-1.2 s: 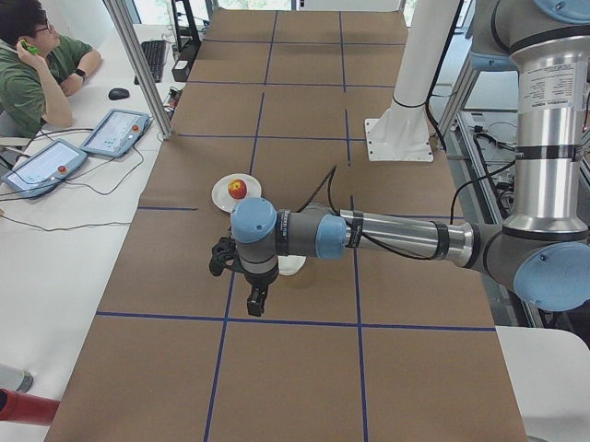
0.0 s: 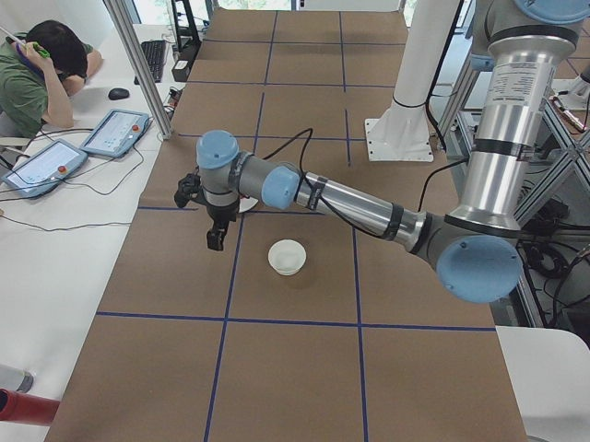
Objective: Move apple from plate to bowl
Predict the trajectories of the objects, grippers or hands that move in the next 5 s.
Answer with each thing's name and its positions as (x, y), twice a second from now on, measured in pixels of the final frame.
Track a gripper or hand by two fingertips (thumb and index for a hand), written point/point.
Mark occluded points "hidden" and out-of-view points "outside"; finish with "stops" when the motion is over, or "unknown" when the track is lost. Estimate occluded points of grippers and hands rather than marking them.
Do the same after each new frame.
red-yellow apple: hidden hidden hidden (237, 189) (237, 189) (237, 189) (238, 192) (239, 196) (251, 213) (266, 232) (280, 252)
black robot gripper: (215, 250)/(218, 245) (219, 231)/(221, 225) (223, 211)/(225, 205) (228, 192)/(229, 185) (231, 195)/(232, 187) (235, 199)/(236, 188) (235, 203)/(237, 192) (233, 207)/(236, 196) (247, 225)/(250, 214) (263, 245)/(265, 233) (279, 265)/(281, 253)

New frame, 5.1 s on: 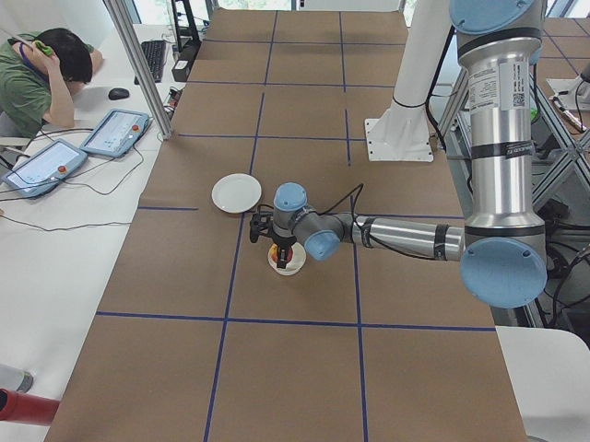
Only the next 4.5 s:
black robot gripper: (281, 268)/(283, 256) (284, 269)/(286, 257) (286, 271)/(288, 258) (281, 273)/(284, 263) (274, 280)/(277, 273) (252, 314)/(255, 309) (250, 333)/(253, 328) (254, 341)/(257, 335) (258, 344)/(261, 339) (261, 347)/(264, 342)
seated person's hand: (40, 49)/(35, 42) (40, 49)/(35, 42) (40, 49)/(35, 42) (39, 49)/(35, 42) (38, 49)/(34, 42) (37, 48)/(33, 42) (38, 48)/(33, 42) (41, 47)/(40, 44) (46, 45)/(49, 47) (50, 43)/(56, 49)

